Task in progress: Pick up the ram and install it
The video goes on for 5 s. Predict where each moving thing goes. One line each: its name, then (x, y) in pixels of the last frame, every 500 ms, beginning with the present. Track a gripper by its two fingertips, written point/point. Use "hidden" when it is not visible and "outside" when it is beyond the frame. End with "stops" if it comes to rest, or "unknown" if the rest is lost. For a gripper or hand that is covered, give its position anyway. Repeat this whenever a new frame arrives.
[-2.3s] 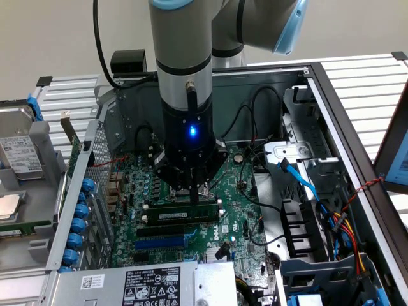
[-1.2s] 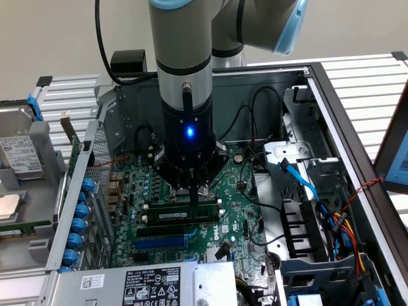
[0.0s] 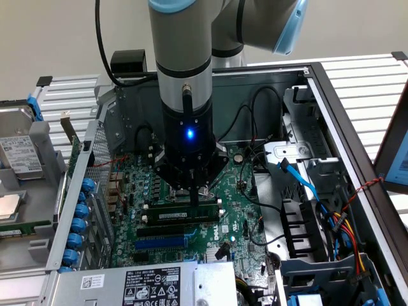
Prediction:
black robot gripper: (192, 206)/(196, 206) (192, 206)/(196, 206) (192, 207)/(196, 207) (192, 207)/(196, 207) (192, 207)/(196, 207) (192, 208)/(196, 208) (192, 208)/(196, 208) (192, 205)/(196, 205) (187, 203)/(192, 203) (180, 202)/(184, 202) (174, 204)/(179, 204)

